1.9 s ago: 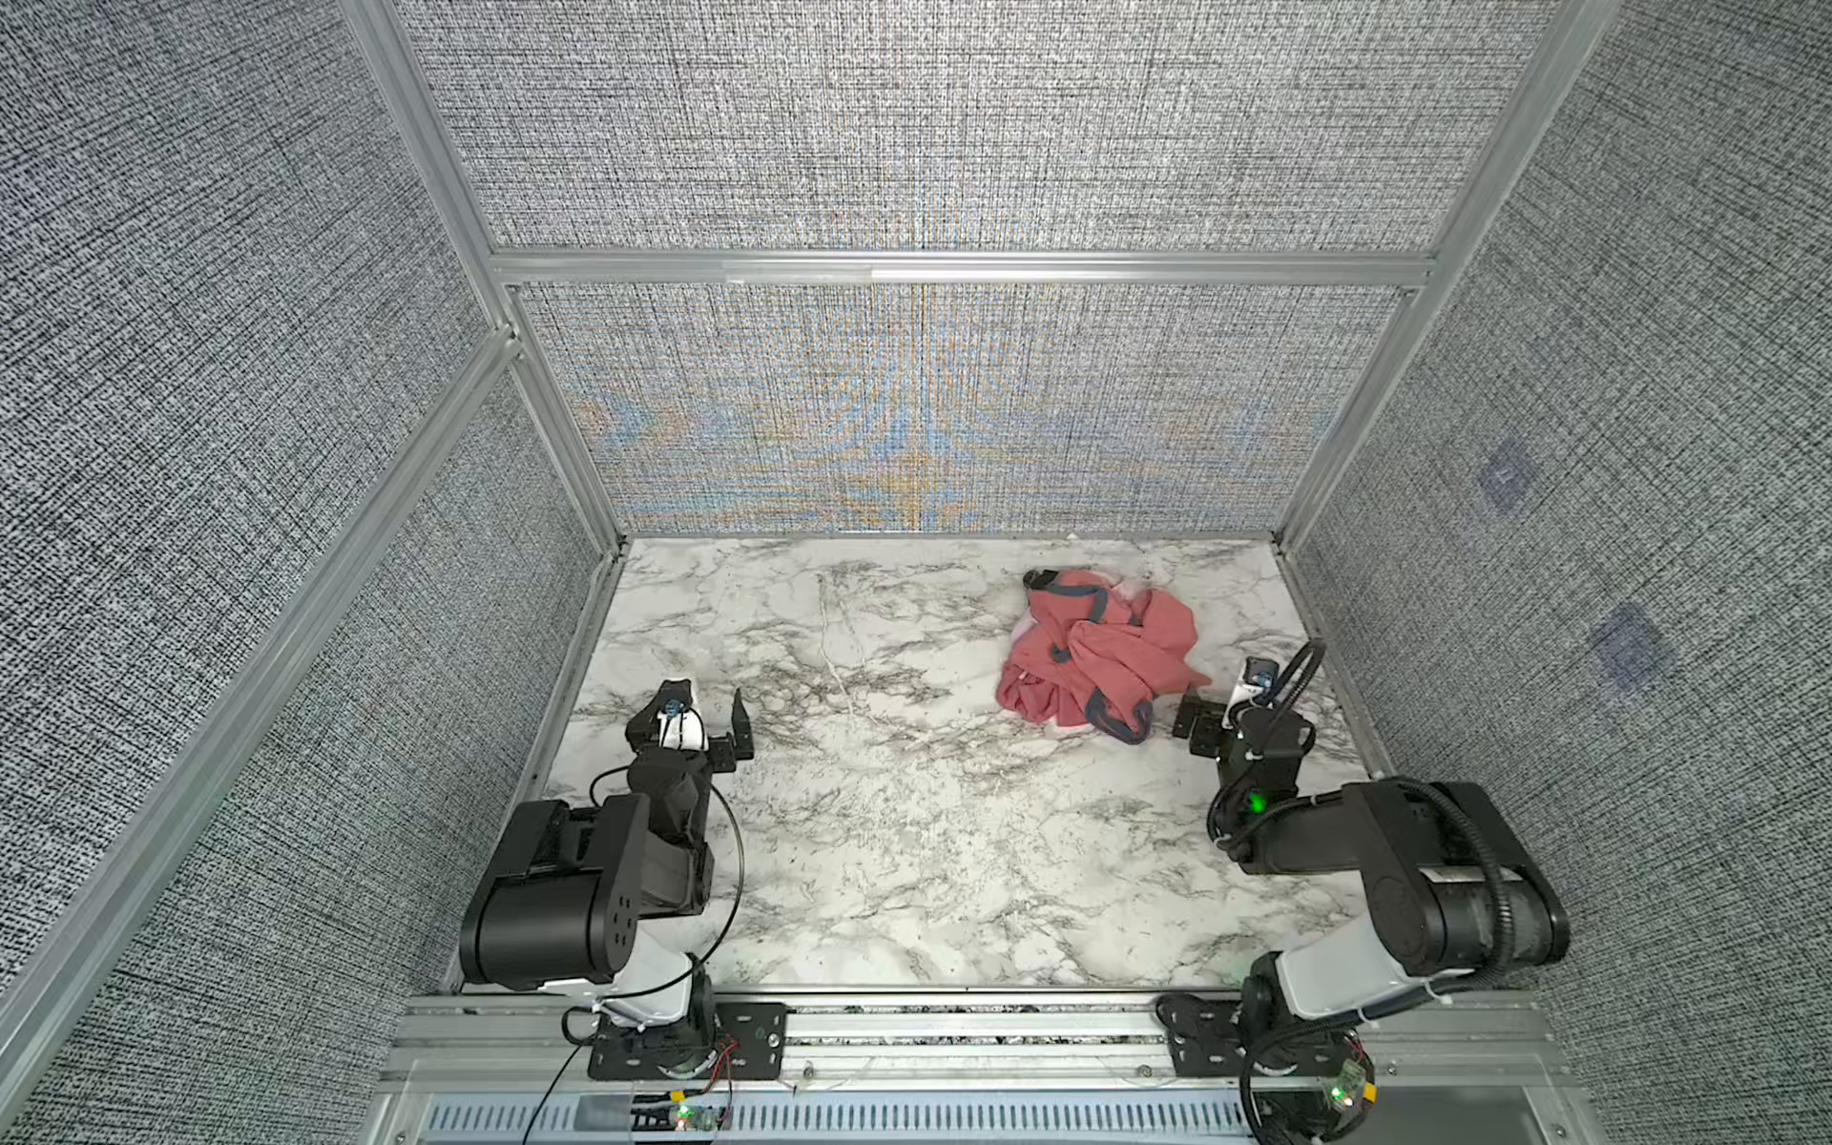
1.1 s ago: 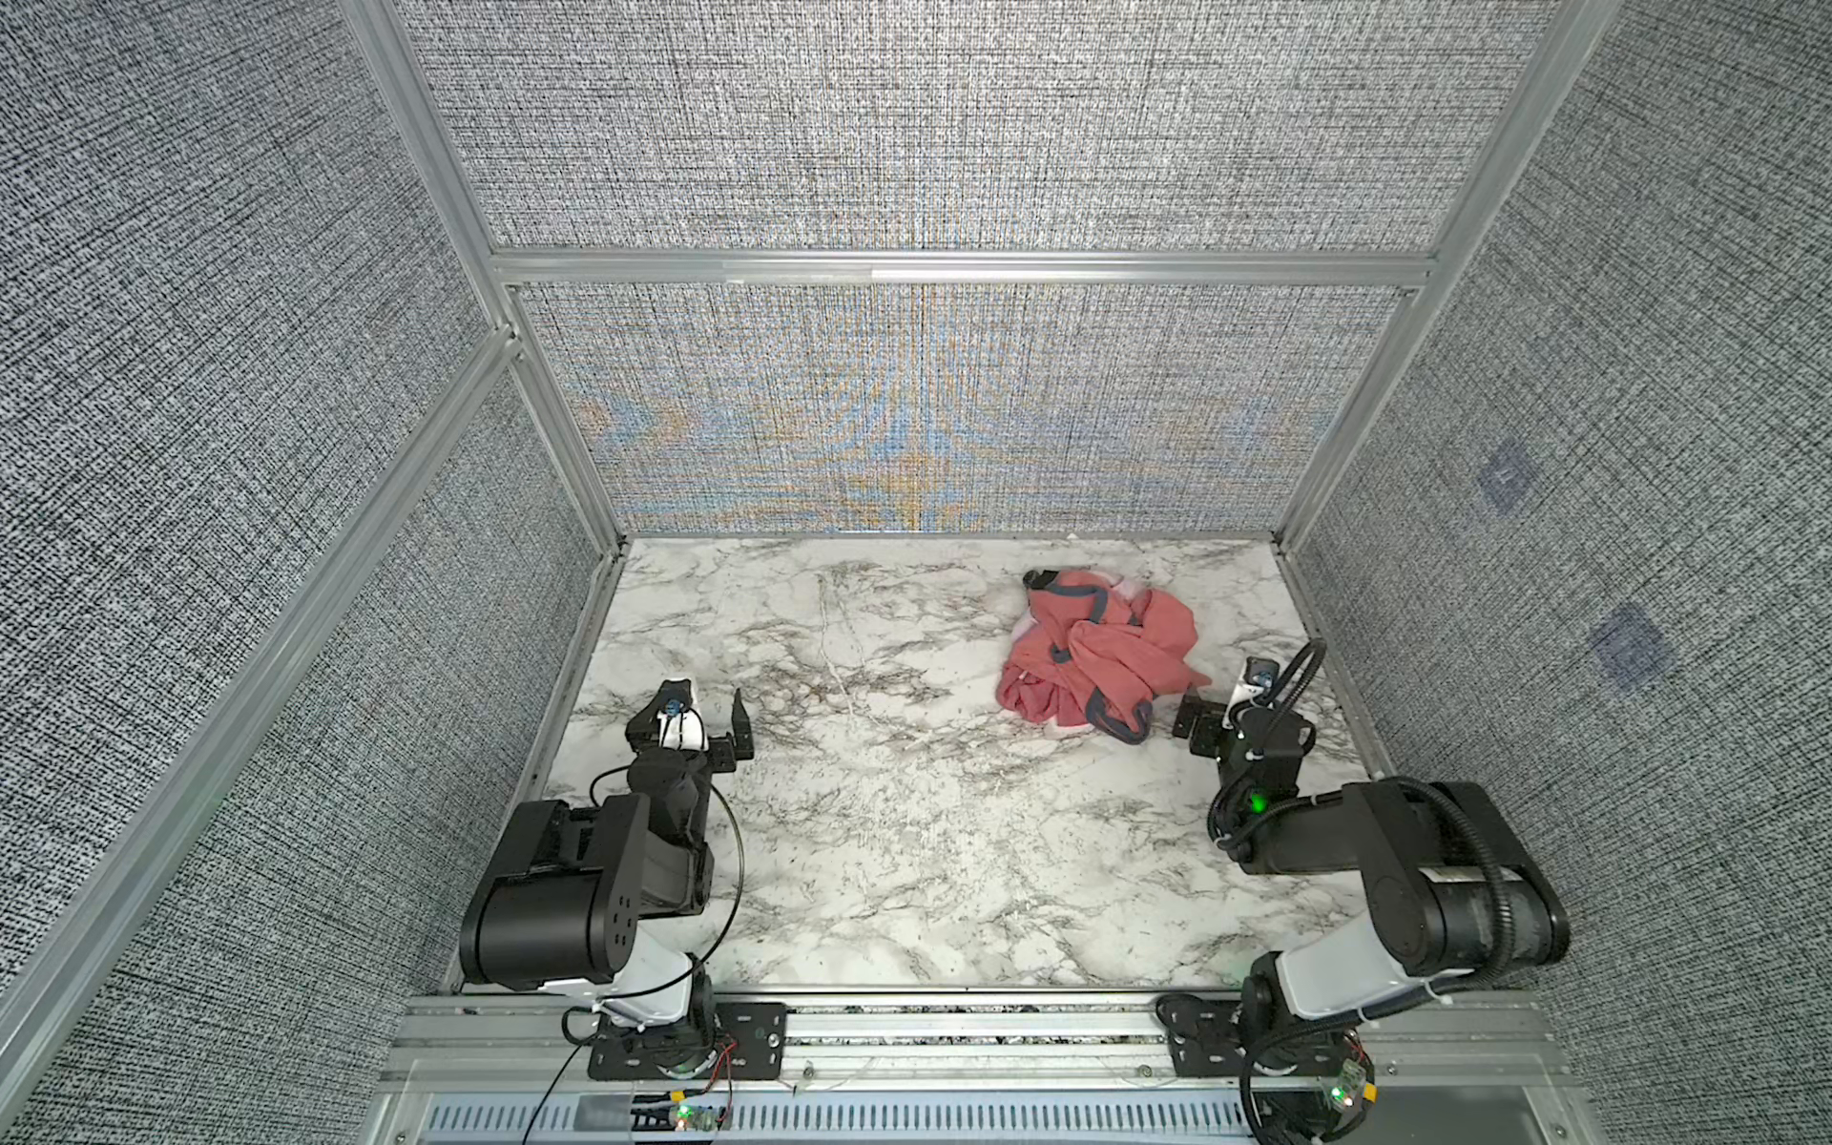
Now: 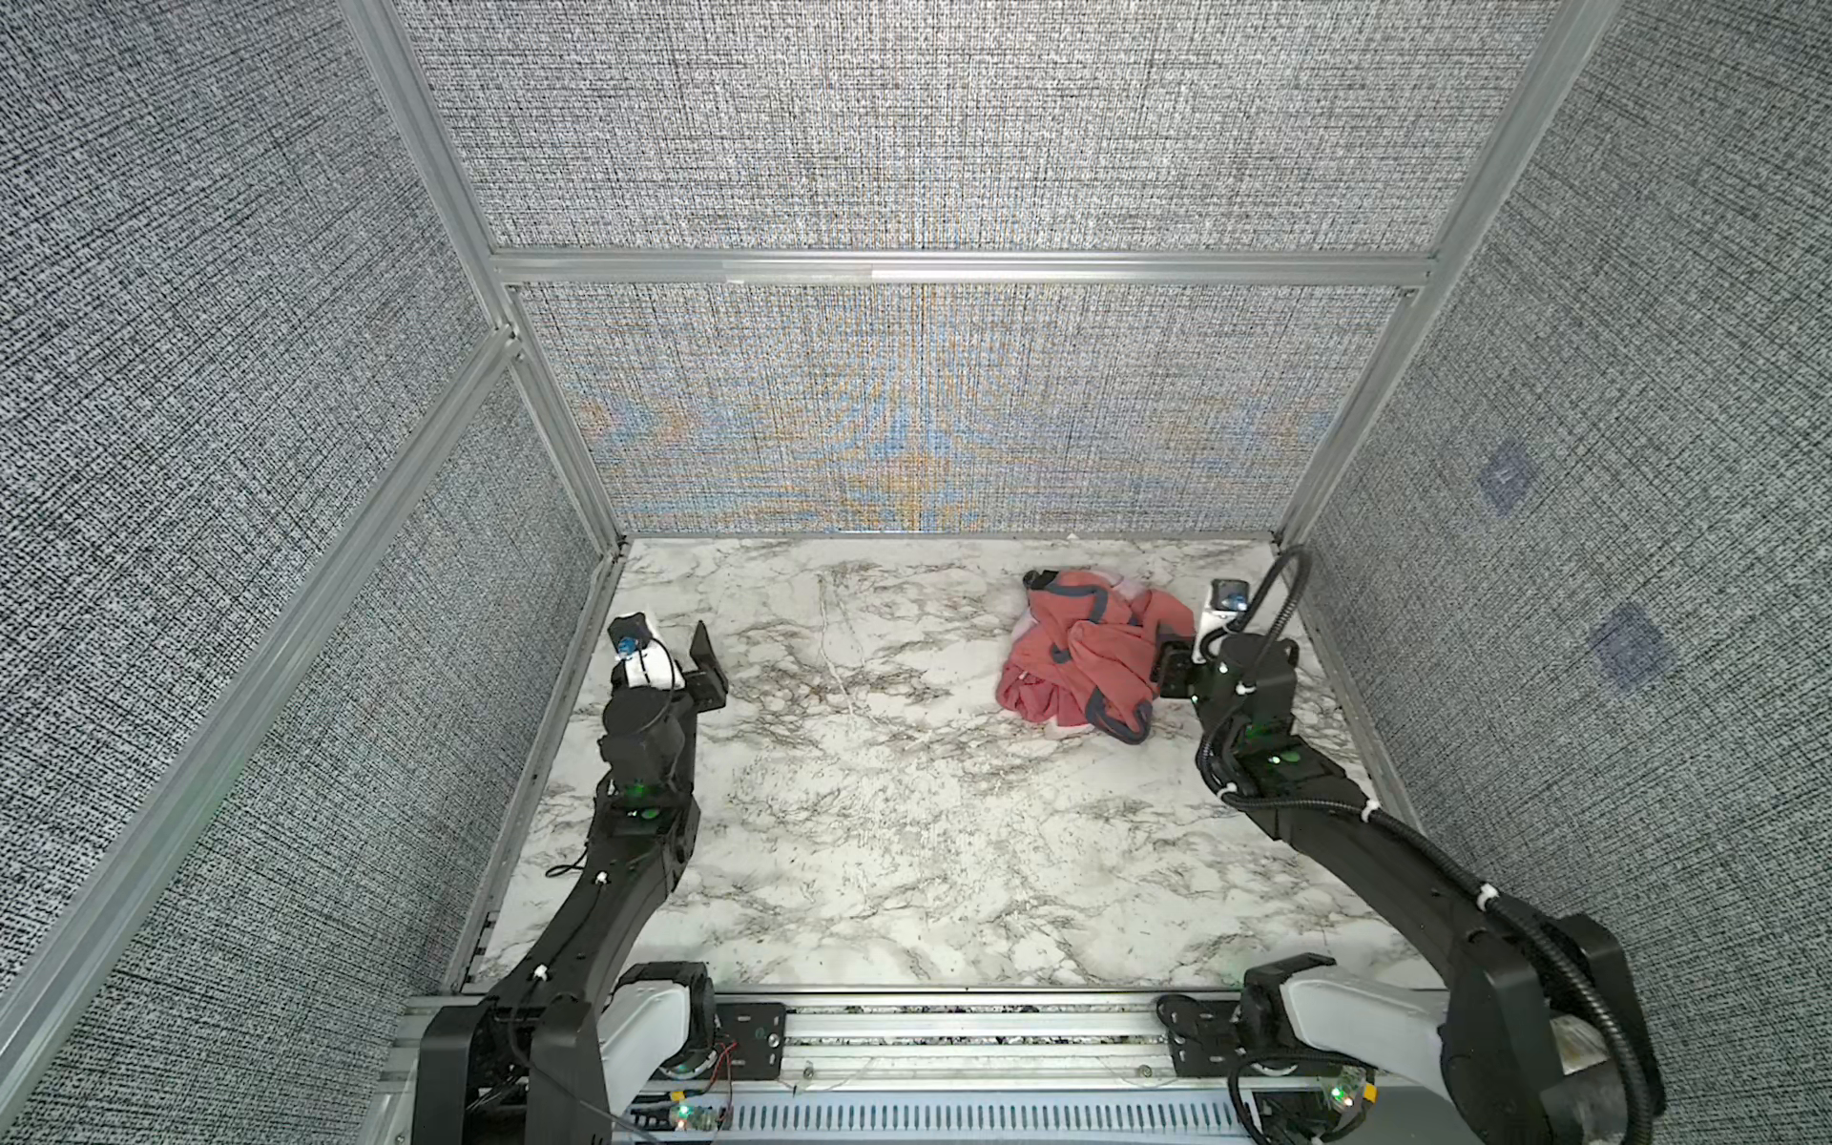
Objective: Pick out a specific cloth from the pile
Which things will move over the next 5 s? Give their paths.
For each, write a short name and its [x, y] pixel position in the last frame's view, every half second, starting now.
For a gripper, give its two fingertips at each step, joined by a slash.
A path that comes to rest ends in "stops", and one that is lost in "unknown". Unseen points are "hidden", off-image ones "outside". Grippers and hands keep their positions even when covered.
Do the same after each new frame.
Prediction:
dark pink cloth: [1076, 658] [1076, 658] [1076, 658] [1073, 656] [1068, 644] [1102, 633] [1104, 614] [1095, 575] [1082, 575] [1010, 610] [922, 675]
coral garment with grey trim: [1119, 644] [1119, 644] [1119, 644] [1119, 644] [1128, 638] [1183, 633] stops
robot's left gripper: [653, 636]/[702, 625] [717, 665]/[761, 657] [727, 674]/[770, 668] [729, 674]/[772, 669] [728, 668]/[770, 662] [730, 660]/[772, 654] [726, 650]/[769, 645] [725, 644]/[768, 638] [720, 644]/[763, 637] [697, 641]/[742, 632] [658, 653]/[707, 640]
robot's right gripper: [1161, 625]/[1210, 627] [1041, 699]/[1073, 694] [1015, 694]/[1038, 691] [1031, 688]/[1032, 688] [1066, 636]/[1066, 636] [1134, 545]/[1134, 545] [1151, 451]/[1151, 451] [1169, 365]/[1169, 365] [1161, 325]/[1161, 325] [1020, 417]/[1020, 417] [836, 544]/[836, 544]

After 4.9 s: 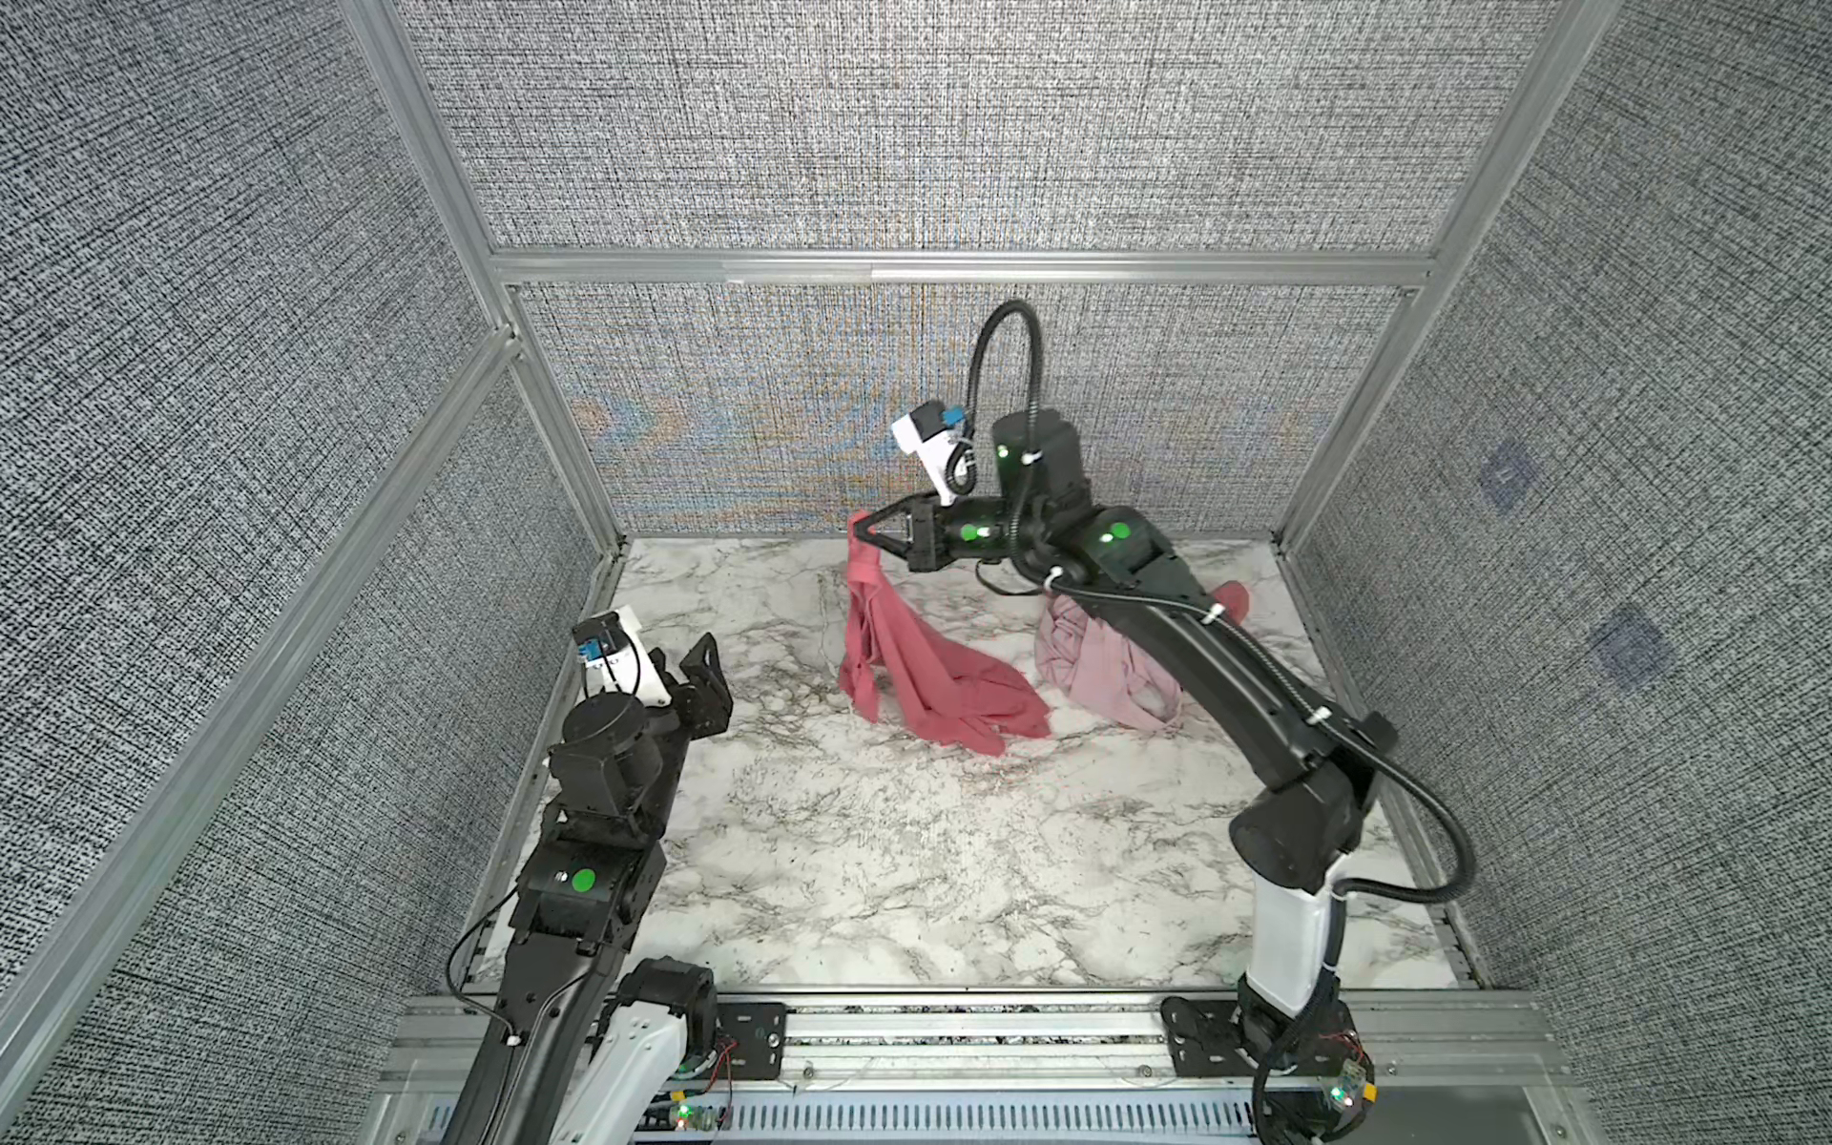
dark pink cloth: [930, 670] [870, 705] [862, 710] [872, 710] [866, 707] [861, 707] [865, 708] [896, 706] [863, 696] [799, 702] [806, 682]
robot's left gripper: [663, 651]/[711, 638] [651, 657]/[701, 643] [702, 657]/[746, 649] [900, 667]/[937, 676] [1012, 682]/[1045, 697] [1013, 695]/[1044, 712] [1019, 707]/[1021, 708] [1003, 636]/[1005, 637] [859, 612]/[861, 612] [736, 636]/[739, 635] [791, 591]/[793, 590]
robot's right gripper: [858, 528]/[858, 528] [740, 662]/[747, 659] [826, 677]/[843, 672] [1049, 658]/[1070, 659] [1169, 678]/[1193, 688] [1162, 687]/[1184, 697] [1167, 686]/[1190, 695] [1167, 688]/[1189, 698] [1157, 651]/[1177, 661] [1142, 636]/[1161, 646] [1141, 627]/[1159, 637]

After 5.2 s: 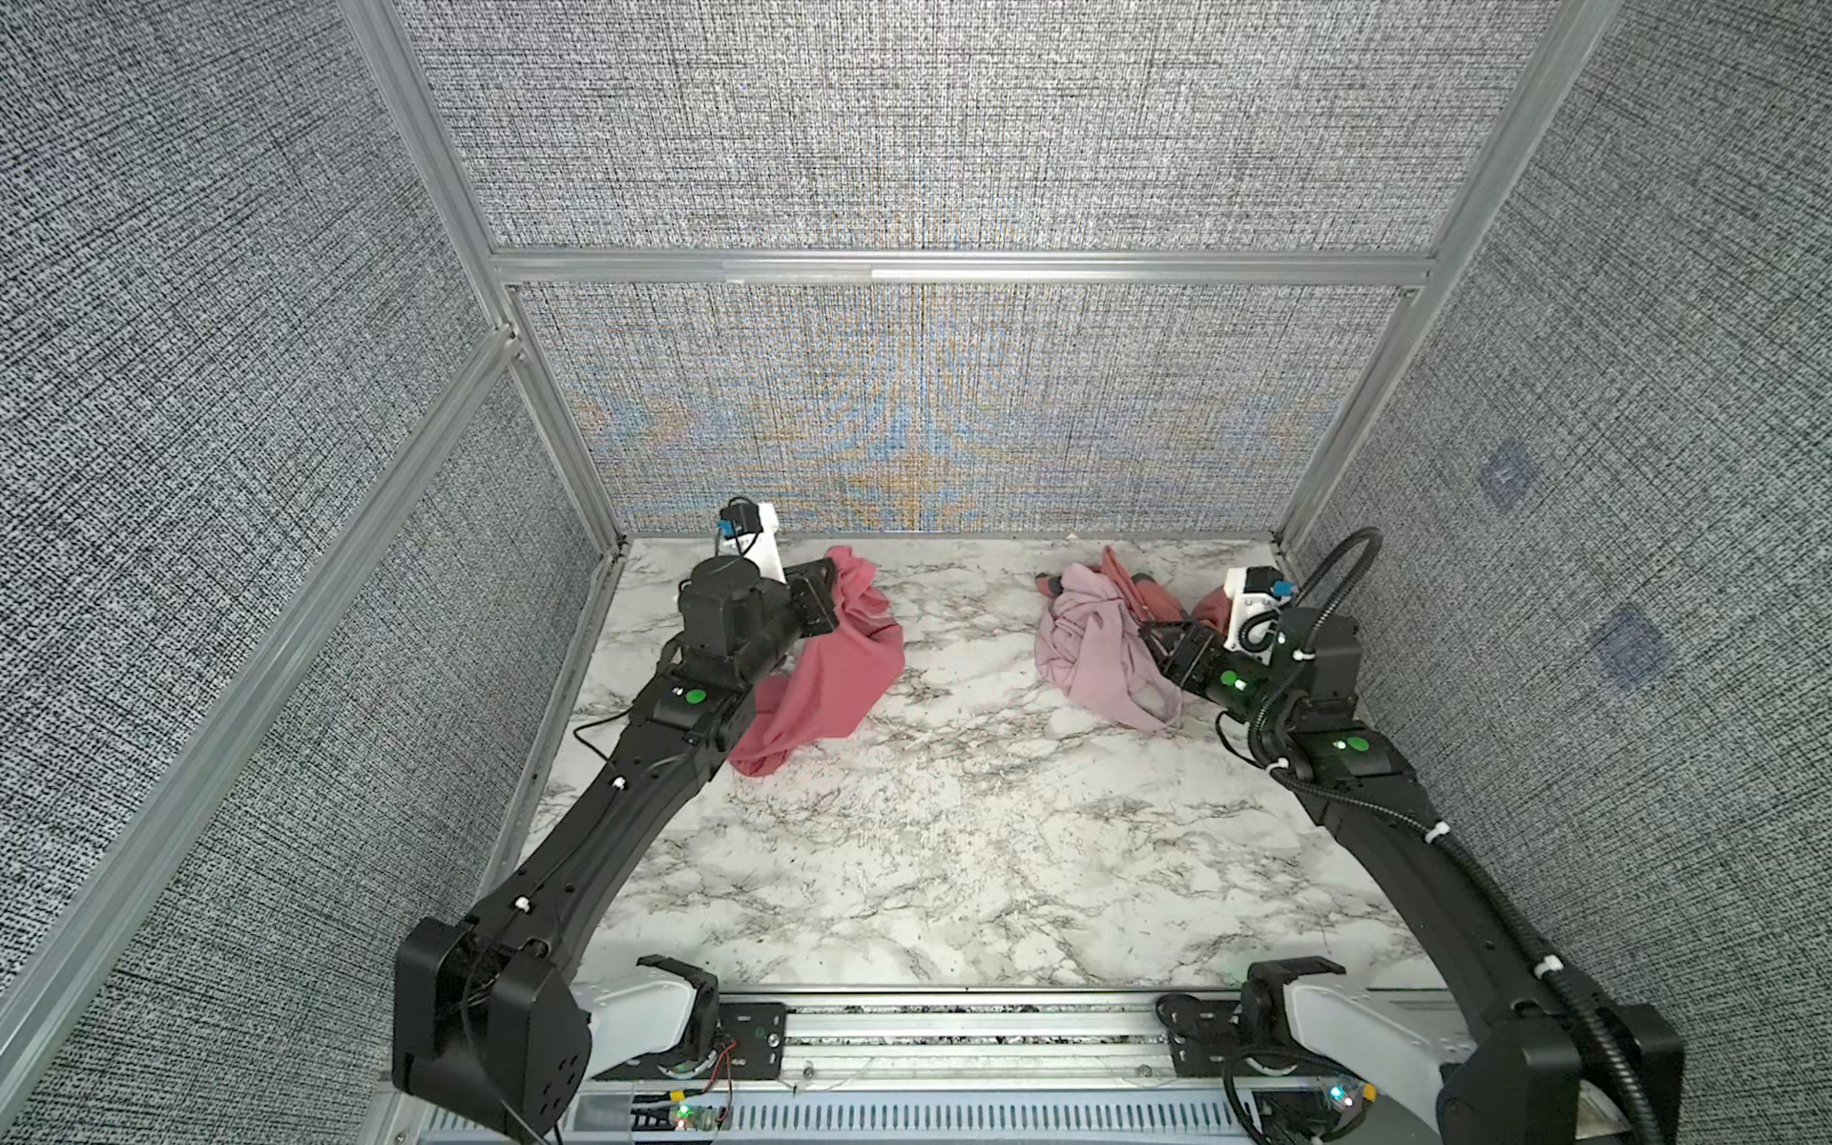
dark pink cloth: [821, 670] [851, 662] [810, 690] [804, 730] stops
robot's left gripper: [830, 564]/[832, 563] [870, 522]/[872, 522] [749, 596]/[752, 596] [697, 717]/[704, 711] [694, 692]/[726, 672] [857, 685]/[892, 685] [876, 698]/[912, 704] [877, 718]/[907, 724] [900, 678]/[904, 679] [804, 665]/[808, 664] [744, 753]/[747, 751]

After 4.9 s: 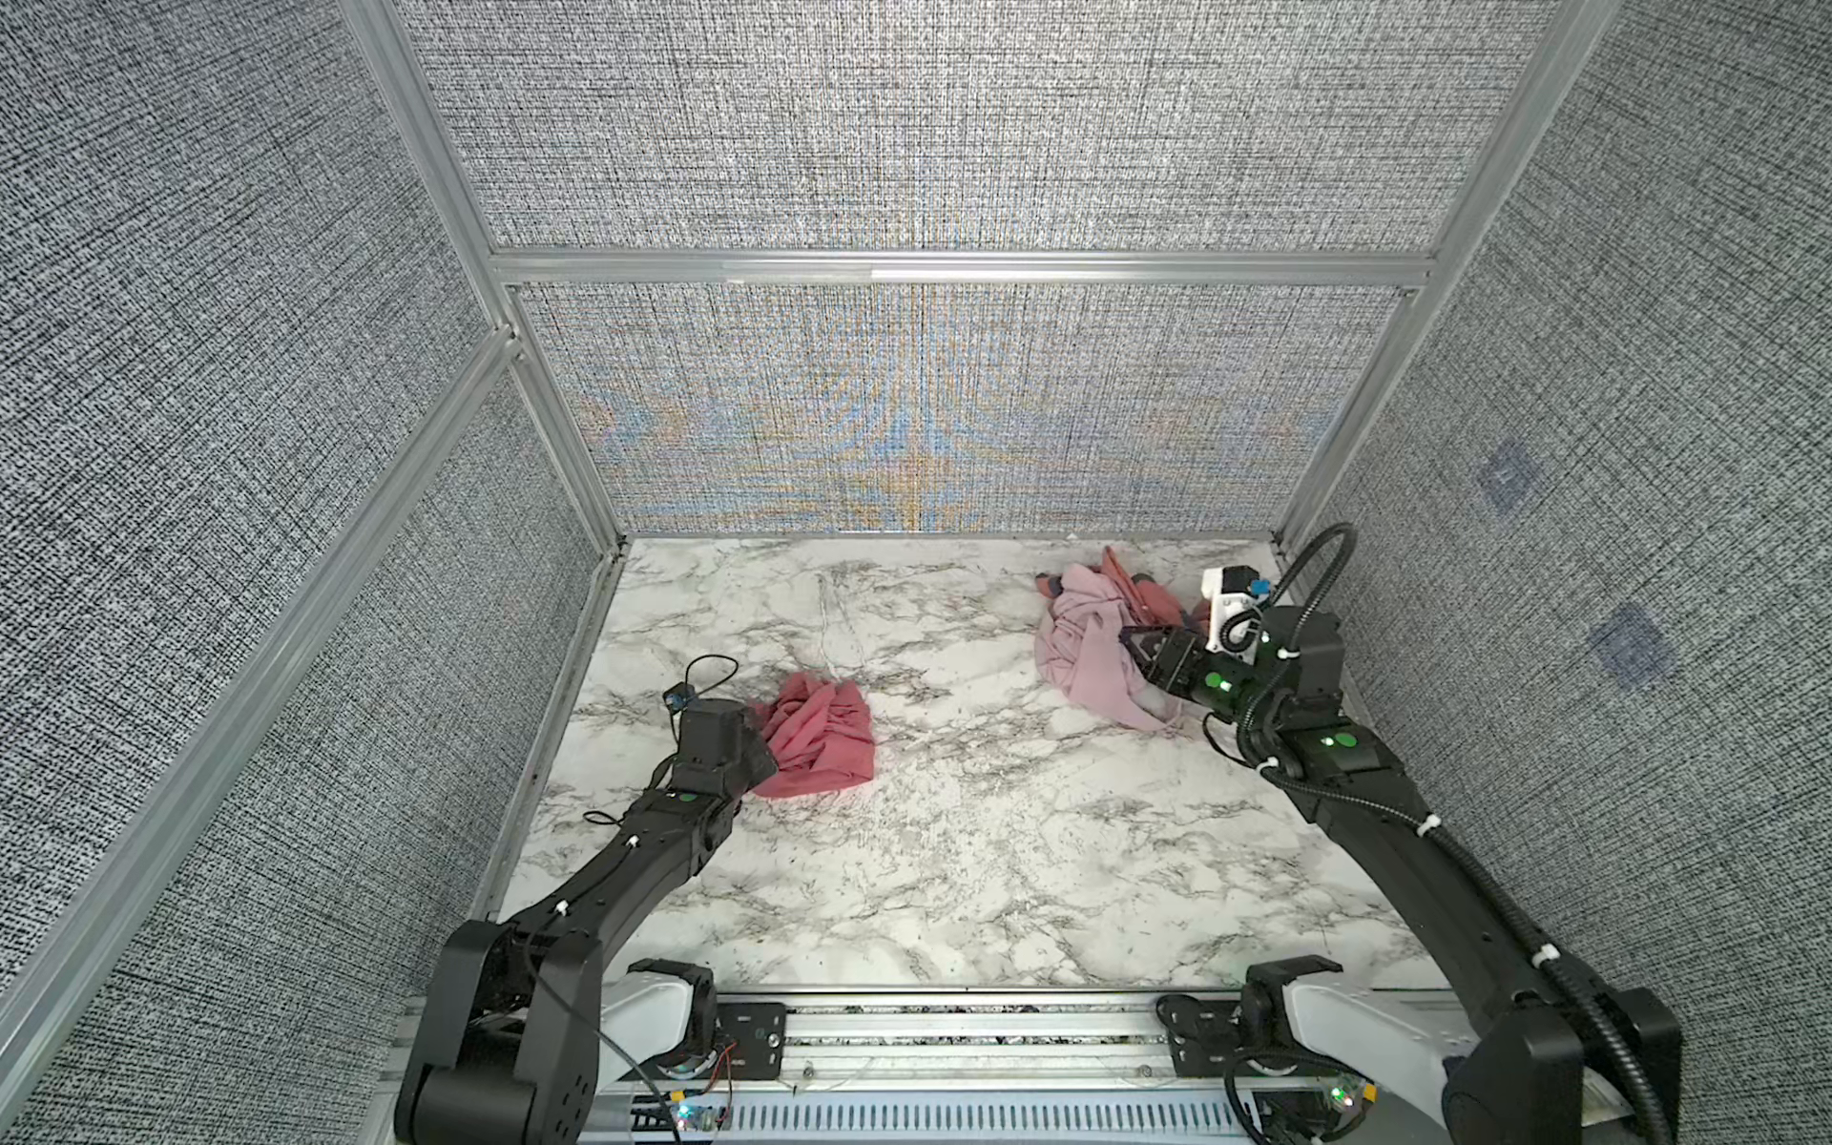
dark pink cloth: [801, 739] [804, 739] [802, 739] [804, 739] [782, 721] [756, 681] stops
robot's left gripper: [744, 748]/[747, 746] [751, 768]/[754, 766] [731, 731]/[756, 715] [810, 740]/[833, 737] [790, 726]/[809, 719] [746, 665]/[764, 656] [703, 651]/[732, 640] [668, 685]/[712, 675] [664, 684]/[710, 676] [675, 702]/[721, 696] [679, 703]/[728, 700]
robot's right gripper: [1122, 632]/[1140, 640] [1124, 630]/[1142, 638] [1136, 633]/[1155, 641] [1127, 670]/[1146, 677] [1117, 647]/[1136, 655] [1112, 641]/[1132, 648] [1160, 653]/[1189, 661] [1205, 681]/[1245, 688] [1208, 696]/[1250, 703] [1215, 699]/[1258, 708] [1204, 688]/[1258, 699]

